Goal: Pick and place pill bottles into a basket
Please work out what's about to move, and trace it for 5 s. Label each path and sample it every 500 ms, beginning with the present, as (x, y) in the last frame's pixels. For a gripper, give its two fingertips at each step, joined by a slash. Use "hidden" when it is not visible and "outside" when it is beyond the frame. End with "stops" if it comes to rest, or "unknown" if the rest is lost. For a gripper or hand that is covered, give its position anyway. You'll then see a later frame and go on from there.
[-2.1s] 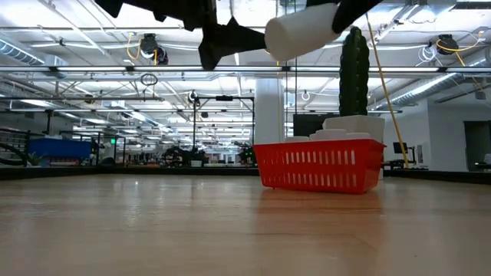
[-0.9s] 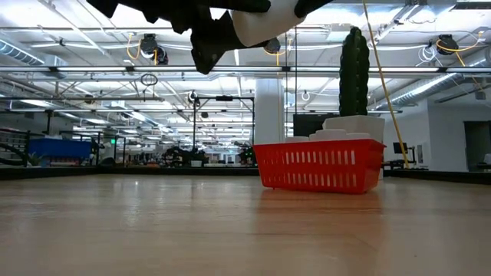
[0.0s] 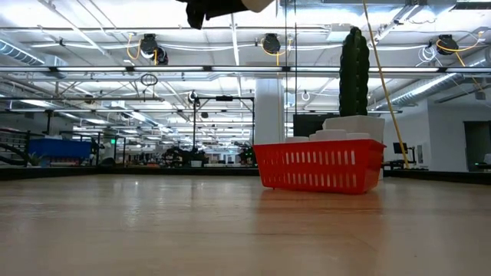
white pill bottle: (264, 0) (264, 0) (264, 0) (287, 18) (299, 76) (301, 110) (301, 135) (298, 152) (297, 157) stops
robot's left gripper: (269, 0)/outside (269, 6)/outside (270, 5)/outside (263, 26)/(276, 1) (249, 59)/(264, 38) (241, 65)/(255, 49) (239, 69)/(252, 54) (239, 70)/(252, 54) (238, 71)/(252, 55) (245, 61)/(259, 41) (262, 33)/outside
robot's right gripper: outside outside outside outside/(286, 3) (300, 61)/(298, 70) (295, 104)/(293, 108) (301, 120)/(298, 123) (298, 146)/(295, 147) (290, 129)/(284, 133) (332, 54)/(328, 59) (388, 60)/(387, 60)

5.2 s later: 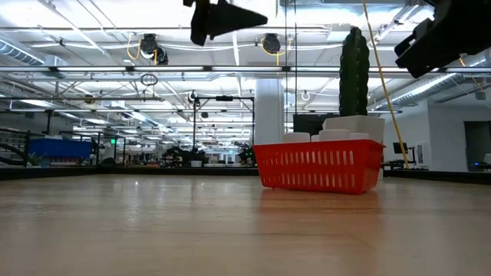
robot's left gripper: (267, 20)/outside (271, 41)/(275, 32) (226, 58)/(226, 57) (143, 48)/(143, 47) (124, 51)/(123, 51) (109, 38)/(109, 38) (115, 47)/(114, 46) (114, 68)/(114, 67) (116, 75)/(113, 71) stops
robot's right gripper: (398, 65)/(398, 65) (412, 78)/(412, 78) (426, 40)/(426, 40) outside (426, 31)/(426, 31) (442, 21)/(442, 21) (422, 42)/(422, 42) (389, 84)/(389, 84) (387, 113)/(387, 113) stops

